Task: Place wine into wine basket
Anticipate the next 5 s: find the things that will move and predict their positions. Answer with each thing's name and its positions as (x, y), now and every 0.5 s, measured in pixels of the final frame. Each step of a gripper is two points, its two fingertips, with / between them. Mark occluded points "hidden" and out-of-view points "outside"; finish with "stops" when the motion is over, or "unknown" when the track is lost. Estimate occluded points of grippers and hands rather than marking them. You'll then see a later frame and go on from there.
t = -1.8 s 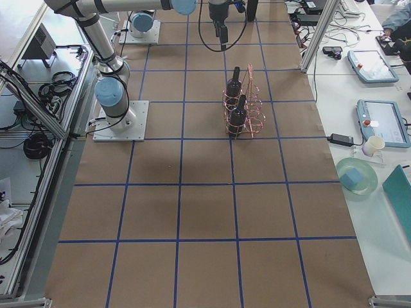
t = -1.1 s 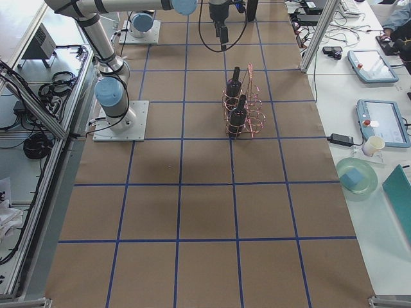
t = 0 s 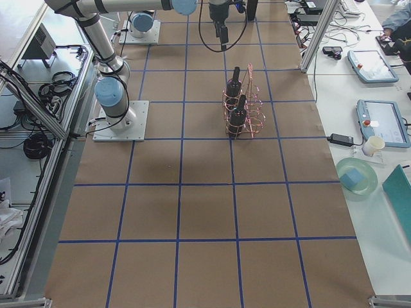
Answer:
dark wine bottle: (252, 6) (250, 10) (248, 14) (242, 25) (233, 38) (227, 44) (221, 50) stops
robot's left gripper: outside outside outside (241, 8)/(242, 11) (228, 27)/(228, 30) (220, 34)/(221, 37) (221, 31)/(222, 36) (229, 11)/(233, 19) outside outside outside
robot's right gripper: (219, 39)/(223, 51) (219, 39)/(223, 51) (219, 39)/(223, 51) (218, 39)/(223, 51) (219, 39)/(223, 51) (219, 39)/(223, 51) (219, 39)/(223, 51) (219, 39)/(223, 51) (215, 28)/(219, 40) (214, 16)/(215, 28) (219, 17)/(219, 27)

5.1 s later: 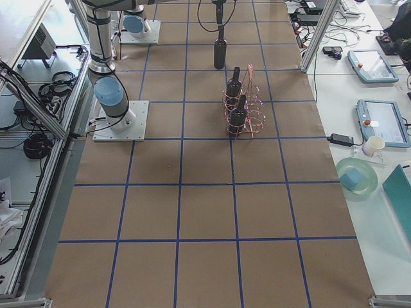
dark wine bottle: (220, 51) (220, 51) (220, 51) (220, 51) (220, 50) (220, 49) (221, 56) (223, 68) (225, 79) (229, 83) (233, 87)
robot's right gripper: (221, 20)/(220, 30) (223, 26)/(222, 36) (222, 29)/(221, 38) (221, 32)/(221, 38) (221, 32)/(220, 36) (222, 29)/(222, 33) (216, 35)/(216, 39) (216, 51)/(216, 56) (227, 59)/(228, 64) (234, 63)/(234, 68) (237, 65)/(238, 70)

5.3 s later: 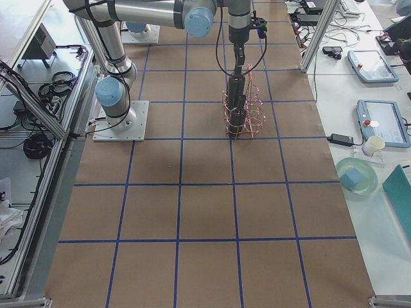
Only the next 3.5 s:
dark wine bottle: (236, 89) (235, 90) (235, 93) (235, 97) (235, 101) stops
robot's right gripper: (237, 67)/(238, 72) (237, 69)/(238, 74) (236, 74)/(237, 79) (236, 80)/(237, 85) (236, 86)/(237, 91) (237, 86)/(239, 92) (233, 63)/(237, 77) (221, 35)/(224, 48)

